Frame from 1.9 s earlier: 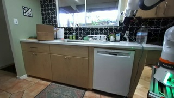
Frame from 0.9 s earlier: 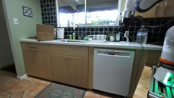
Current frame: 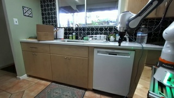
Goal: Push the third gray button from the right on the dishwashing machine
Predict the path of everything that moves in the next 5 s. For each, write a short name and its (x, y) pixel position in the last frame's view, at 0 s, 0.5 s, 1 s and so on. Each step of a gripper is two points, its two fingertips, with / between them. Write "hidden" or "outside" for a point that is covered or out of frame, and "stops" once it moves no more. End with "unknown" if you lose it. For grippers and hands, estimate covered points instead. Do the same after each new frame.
gripper: (121, 42)/(120, 46) (119, 49)/(117, 51) (119, 49)/(117, 52) (122, 47)/(120, 51) (123, 50)/(121, 55) (123, 53)/(122, 56) (122, 55)/(122, 55) stops

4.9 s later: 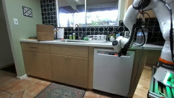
gripper: (121, 55)/(121, 55) (120, 54)/(120, 55) (120, 55)/(120, 55) (120, 55)/(120, 55) (120, 55)/(120, 55) (120, 56)/(120, 56) (120, 57)/(120, 57) (118, 53)/(118, 54) (118, 49)/(117, 52) stops

